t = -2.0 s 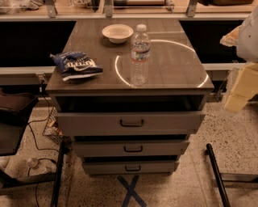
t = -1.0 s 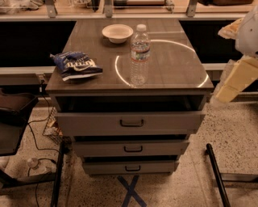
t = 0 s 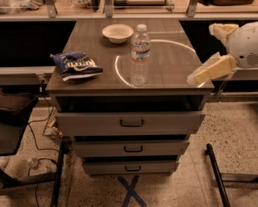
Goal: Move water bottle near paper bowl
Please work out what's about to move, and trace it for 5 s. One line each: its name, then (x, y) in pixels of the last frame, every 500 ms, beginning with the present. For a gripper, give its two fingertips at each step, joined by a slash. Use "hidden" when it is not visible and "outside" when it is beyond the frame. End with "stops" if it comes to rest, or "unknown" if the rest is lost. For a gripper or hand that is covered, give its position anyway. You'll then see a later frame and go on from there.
robot gripper with yellow fingers: (189, 80)/(210, 28) (179, 72)/(199, 27) (168, 64)/(187, 25) (159, 67)/(175, 33) (151, 70)/(162, 41) (143, 72)/(152, 46) (137, 72)/(145, 45) (131, 65)/(136, 50) (129, 62)/(133, 51) (128, 60)/(132, 50) (129, 57)/(132, 46)

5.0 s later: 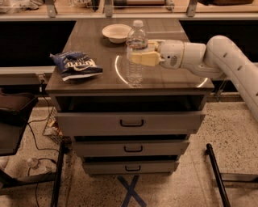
clear plastic water bottle: (137, 53) (138, 44) (140, 35) (144, 27) (142, 24) (141, 24) (143, 25) (145, 25) (144, 25) (141, 26) (139, 27)
robot gripper with yellow fingers: (129, 57)/(132, 46) (130, 47)/(133, 37) (133, 38)/(136, 30) (136, 30)/(139, 23) (134, 27)/(137, 20) (133, 27)/(136, 20) (134, 27)/(137, 21) (137, 27)/(140, 21) (135, 27)/(139, 21) (132, 28)/(136, 21) (131, 29)/(135, 22)

